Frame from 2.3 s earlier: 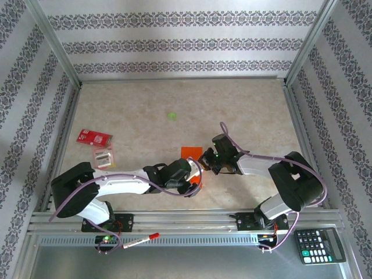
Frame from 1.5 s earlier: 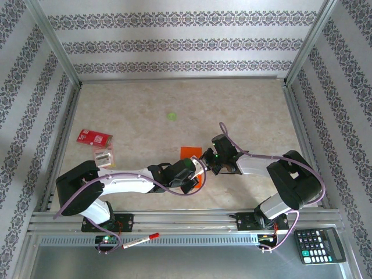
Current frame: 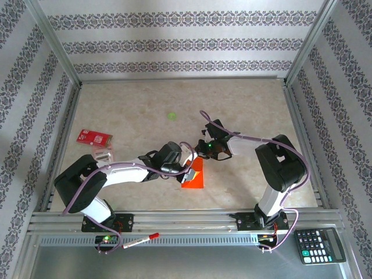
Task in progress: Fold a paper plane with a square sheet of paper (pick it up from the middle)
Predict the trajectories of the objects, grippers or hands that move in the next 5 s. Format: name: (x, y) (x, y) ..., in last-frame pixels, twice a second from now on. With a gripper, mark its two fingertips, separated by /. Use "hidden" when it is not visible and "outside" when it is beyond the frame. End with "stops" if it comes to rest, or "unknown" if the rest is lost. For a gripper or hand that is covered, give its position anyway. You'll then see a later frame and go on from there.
robot's left gripper: (195, 175)/(195, 175) (190, 171)/(190, 171) (188, 170)/(188, 170) stops

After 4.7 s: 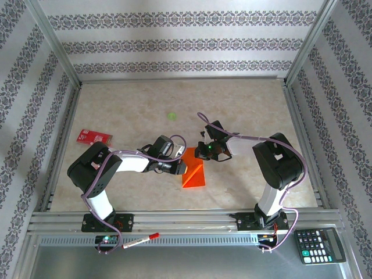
robot's right gripper: (195, 157)/(195, 157) (194, 156)/(195, 157) (195, 161)/(195, 161) (183, 177)/(183, 177) (182, 180)/(182, 180) (183, 182)/(183, 182) (182, 183)/(182, 183) (181, 185)/(181, 185) (182, 185)/(182, 185) (185, 180)/(185, 180) (185, 182)/(185, 182)

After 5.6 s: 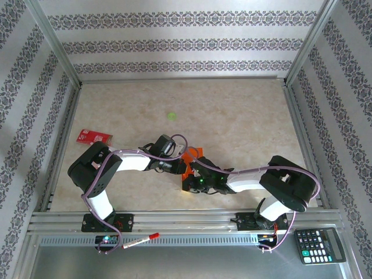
robot's left gripper: (185, 171)/(185, 171) (185, 171)/(185, 171) (185, 171)/(185, 171) (185, 171)/(185, 171) (184, 170)/(185, 170) (183, 169)/(185, 170) (186, 183)/(186, 183) stops
robot's right gripper: (182, 188)/(182, 188) (192, 169)/(192, 169) (194, 169)/(194, 169) (195, 170)/(195, 170) (194, 170)/(194, 170) (194, 170)/(194, 170) (194, 171)/(194, 171) (192, 169)/(192, 169) (188, 178)/(188, 178) (189, 178)/(189, 178) (196, 170)/(196, 170)

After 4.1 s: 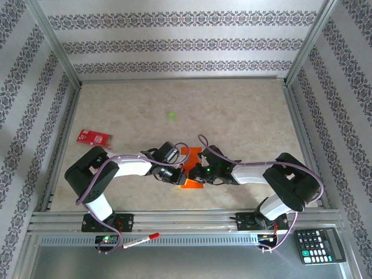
robot's left gripper: (185, 184)/(185, 184) (185, 184)/(185, 184) (185, 184)/(185, 184) (186, 183)/(186, 183) (186, 183)/(186, 183) (185, 182)/(185, 182) (193, 175)/(193, 175) (192, 178)/(192, 178) (187, 182)/(187, 182) (178, 189)/(179, 189) (182, 180)/(182, 180)
robot's right gripper: (188, 178)/(188, 178) (189, 177)/(189, 177) (198, 169)/(198, 169) (206, 160)/(206, 160) (197, 170)/(197, 170) stops

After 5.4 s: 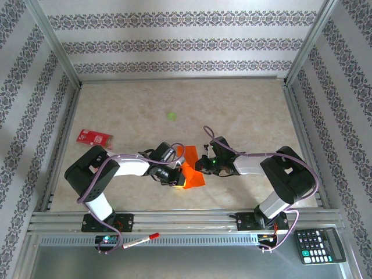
robot's left gripper: (185, 186)/(185, 186) (184, 178)/(186, 178) (188, 170)/(188, 170) (186, 169)/(186, 169) (186, 169)/(186, 169) (186, 169)/(186, 169) (186, 169)/(186, 169) (186, 170)/(186, 170) (187, 168)/(188, 168) (190, 164)/(191, 164) (186, 169)/(186, 169)
robot's right gripper: (195, 169)/(195, 169) (196, 167)/(197, 167) (198, 176)/(198, 176) (197, 178)/(197, 178) (182, 177)/(183, 177) (179, 183)/(179, 183) (179, 185)/(179, 185) (179, 190)/(179, 190) (195, 171)/(195, 171) (199, 175)/(201, 176) (201, 183)/(205, 184)

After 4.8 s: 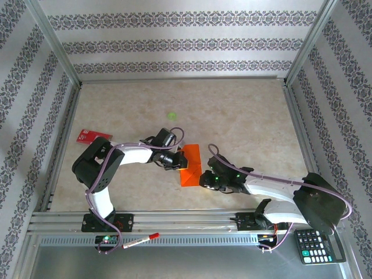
robot's right gripper: (201, 182)/(204, 183) (200, 182)/(204, 183) (198, 180)/(202, 181) (194, 179)/(197, 180) (187, 174)/(194, 176) (189, 175)/(197, 178) (194, 180)/(202, 182) (189, 176)/(197, 179) (187, 170)/(195, 172) (189, 169)/(197, 170) (191, 166)/(199, 168)

